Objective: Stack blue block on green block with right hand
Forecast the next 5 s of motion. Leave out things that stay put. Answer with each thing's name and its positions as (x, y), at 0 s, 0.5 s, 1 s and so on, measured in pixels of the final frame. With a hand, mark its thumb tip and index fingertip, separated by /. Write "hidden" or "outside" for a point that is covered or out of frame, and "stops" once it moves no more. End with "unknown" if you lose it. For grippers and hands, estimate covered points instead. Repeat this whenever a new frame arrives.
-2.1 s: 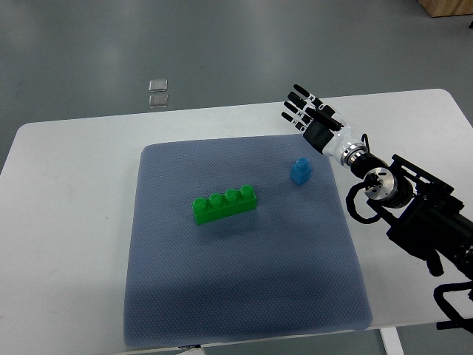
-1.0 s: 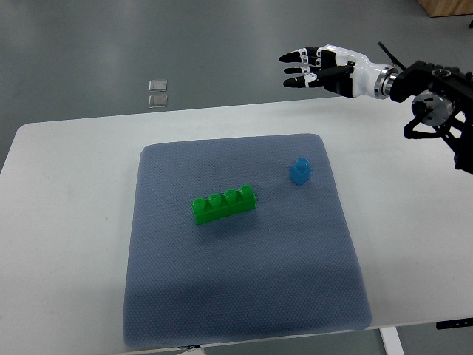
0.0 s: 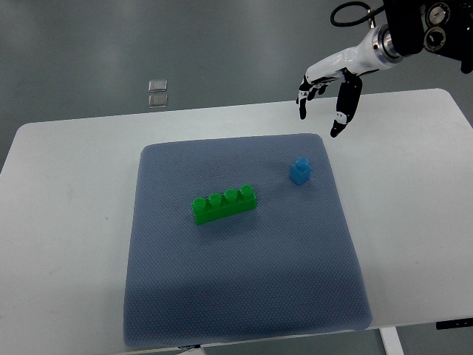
blue block: (300, 171) (300, 171) (300, 171) (300, 171) (300, 171) (301, 172) (290, 150) (276, 124) (248, 139) (220, 154) (205, 174)
right robot hand: (333, 136)/(302, 118) (322, 155)/(296, 135) (312, 173)/(289, 152) (306, 183)/(286, 164) (306, 182)/(288, 166) (306, 180)/(290, 169) (294, 158)/(278, 148) (280, 130)/(262, 122) (251, 146)/(234, 137) (222, 161)/(206, 153) (207, 181)/(191, 174)

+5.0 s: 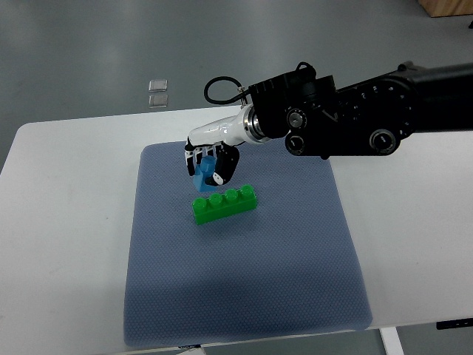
blue block: (205, 174) (218, 175) (226, 179) (230, 183) (234, 186) (235, 187) (235, 185) (236, 184) (235, 184) (234, 186) (234, 188)
right robot hand: (207, 181)/(191, 175) (219, 182)/(205, 175) (226, 186)/(213, 179) (230, 190)/(217, 183) (234, 194)/(221, 187) (235, 195)/(222, 188) (235, 195)/(221, 187) (237, 195)/(223, 187) (236, 194)/(222, 186) (236, 196)/(222, 189) (236, 199)/(222, 191)

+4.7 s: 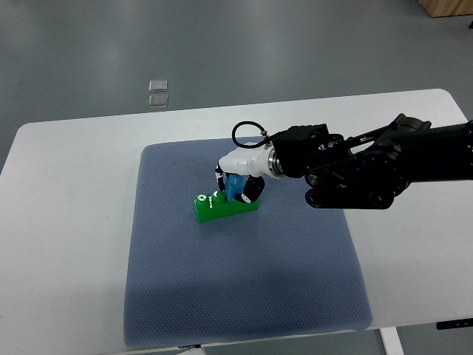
right robot hand: (236, 197)/(222, 190) (236, 200)/(222, 191) (236, 202)/(222, 192) (237, 204)/(223, 193) (239, 205)/(223, 192) (241, 206)/(221, 189) (242, 206)/(220, 186) (239, 170)/(218, 145) (235, 125)/(216, 94) (269, 69)/(267, 41) (299, 73)/(290, 47)

